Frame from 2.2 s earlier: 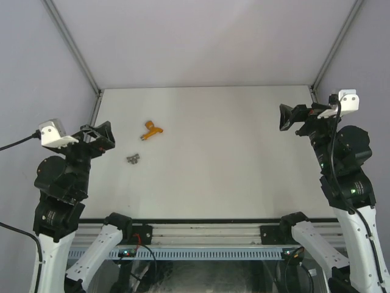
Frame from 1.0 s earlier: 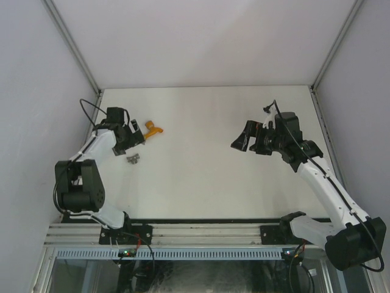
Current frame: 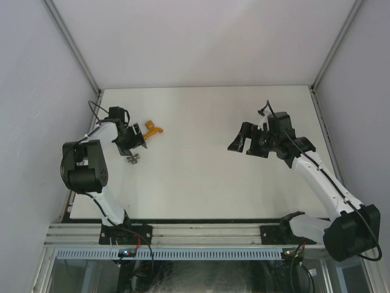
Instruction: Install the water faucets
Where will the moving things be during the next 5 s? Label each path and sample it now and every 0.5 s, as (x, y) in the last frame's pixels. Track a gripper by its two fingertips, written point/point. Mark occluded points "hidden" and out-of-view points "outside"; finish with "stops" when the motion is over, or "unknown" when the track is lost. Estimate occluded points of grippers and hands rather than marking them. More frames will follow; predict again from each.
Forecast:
orange faucet: (152, 130) (152, 130) (152, 130) (152, 130) (152, 130) (152, 130) (152, 130) (152, 130) (154, 130) (159, 131) (162, 133)
metal tee pipe fitting: (133, 159) (133, 162) (134, 167) (141, 172) (158, 174) (173, 177) (189, 179) stops
robot's left gripper: (133, 154)/(146, 148) (132, 160)/(146, 154) (130, 162)/(144, 155) (138, 172)/(149, 167) (159, 174)/(165, 171) (184, 178)/(195, 175) (145, 149)/(163, 141) (140, 121)/(154, 115) (148, 129)/(157, 126) (157, 131)/(167, 128) (157, 133)/(165, 130)
robot's right gripper: (229, 149)/(246, 153) (221, 154)/(238, 157) (221, 154)/(238, 157) (218, 156)/(235, 158) (213, 163)/(230, 161) (215, 175)/(231, 165) (213, 169)/(229, 158) (219, 167)/(236, 159) (221, 169)/(239, 162) (223, 170)/(241, 164) (225, 170)/(242, 165)

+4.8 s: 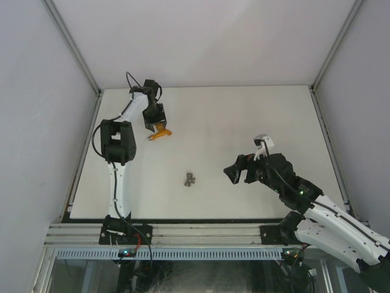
orange faucet: (160, 132) (165, 137) (192, 147) (214, 169) (219, 175) (219, 175) (219, 175) hidden hidden hidden hidden
robot's left gripper: (155, 132)/(165, 129) (165, 136)/(170, 135) (191, 145)/(196, 145) (217, 167)/(225, 167) (205, 150)/(221, 151) (157, 161)/(176, 159) (146, 170)/(164, 166) (145, 174)/(164, 169) (143, 175)/(162, 171) stops
robot's right gripper: (225, 170)/(242, 165) (225, 170)/(242, 166) (227, 170)/(245, 167) (242, 167)/(262, 168) (240, 172)/(258, 168) (215, 192)/(228, 177) (199, 191)/(208, 173) (191, 187)/(197, 173) (189, 187)/(192, 177) (190, 189)/(192, 177) (190, 185)/(191, 179)

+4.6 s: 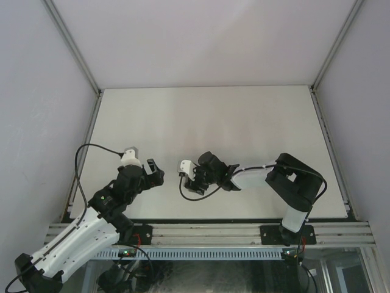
metal tee pipe fitting: (190, 179) (187, 179) (188, 179) (190, 177) (192, 173) (194, 172) (194, 175) stops
robot's left gripper: (143, 176)/(162, 172) (143, 177)/(162, 172) (142, 177)/(162, 173) (162, 173)/(177, 171) (185, 172)/(193, 174) (193, 177)/(198, 178) (196, 175)/(200, 176) stops
robot's right gripper: (190, 189)/(192, 177) (189, 183)/(190, 177) (189, 181)/(190, 177) (192, 178)/(194, 173) (193, 179)/(195, 173) (196, 177)/(198, 171) stops

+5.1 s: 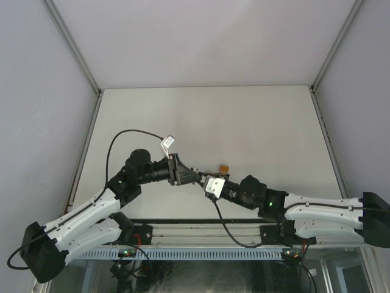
metal tee pipe fitting: (196, 176) (196, 176) (194, 176) (194, 172) (191, 169) (194, 171) (200, 169) (203, 169) (202, 172) stops
robot's left gripper: (198, 177)/(201, 177) (199, 177)/(200, 177) (198, 176)/(199, 176) (197, 172)/(199, 172) (193, 169)/(195, 169) (196, 173)/(199, 172) (203, 171)/(205, 170) (206, 171)/(208, 170) (205, 174)/(207, 173) (204, 176)/(206, 175) (207, 174)/(209, 173)
robot's right gripper: (196, 179)/(198, 174) (197, 179)/(199, 174) (204, 182)/(208, 172) (232, 156)/(244, 154) (225, 171)/(236, 175) (220, 172)/(232, 177) (220, 171)/(231, 176) stops

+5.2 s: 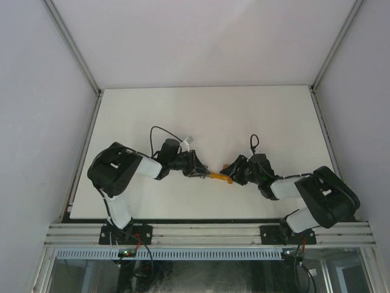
orange faucet: (222, 175) (222, 170) (228, 161) (243, 150) (226, 168) (223, 170) (222, 172) (221, 175) (220, 179) (218, 177) (224, 169)
metal tee pipe fitting: (205, 172) (205, 171) (203, 166) (196, 153) (191, 156) (188, 158) (188, 159) (192, 163) (198, 169) (203, 174) (196, 167)
robot's left gripper: (208, 174)/(210, 173) (208, 174)/(210, 173) (208, 164)/(209, 163) (200, 152)/(201, 153) (194, 156)/(195, 156) (191, 158)/(193, 158) (191, 159)/(193, 159) (191, 160)/(193, 160) (203, 170)/(205, 170) (207, 176)/(209, 176) (199, 166)/(200, 166)
robot's right gripper: (220, 172)/(226, 175) (218, 170)/(221, 172) (225, 159)/(228, 160) (245, 148)/(248, 146) (225, 170)/(230, 168) (219, 172)/(224, 171) (222, 183)/(227, 182) (229, 166)/(233, 165) (219, 186)/(222, 183) (218, 180)/(220, 178) (224, 174)/(226, 171)

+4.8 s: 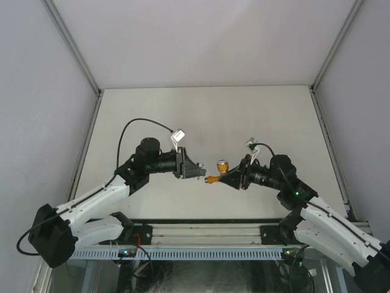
orange faucet: (219, 174) (232, 162) (236, 152) (234, 153) (226, 157) (223, 155) (222, 153) (221, 153) (221, 153) (220, 153) (218, 149)
metal tee pipe fitting: (200, 172) (191, 160) (190, 152) (191, 150) (193, 153) (194, 155) (194, 154) (193, 153) stops
robot's left gripper: (203, 172)/(205, 172) (195, 159)/(196, 160) (194, 149)/(194, 150) (197, 148)/(196, 147) (198, 154)/(197, 153) (200, 155)/(199, 155) (201, 154)/(199, 154) (200, 154)/(198, 153) stops
robot's right gripper: (220, 177)/(222, 175) (230, 166)/(232, 162) (236, 146)/(237, 143) (233, 158)/(234, 152) (225, 162)/(227, 155) (221, 159)/(223, 152) (219, 157)/(222, 151) (219, 158)/(221, 151) (218, 158)/(220, 151) (217, 158)/(219, 151) (215, 154)/(217, 148)

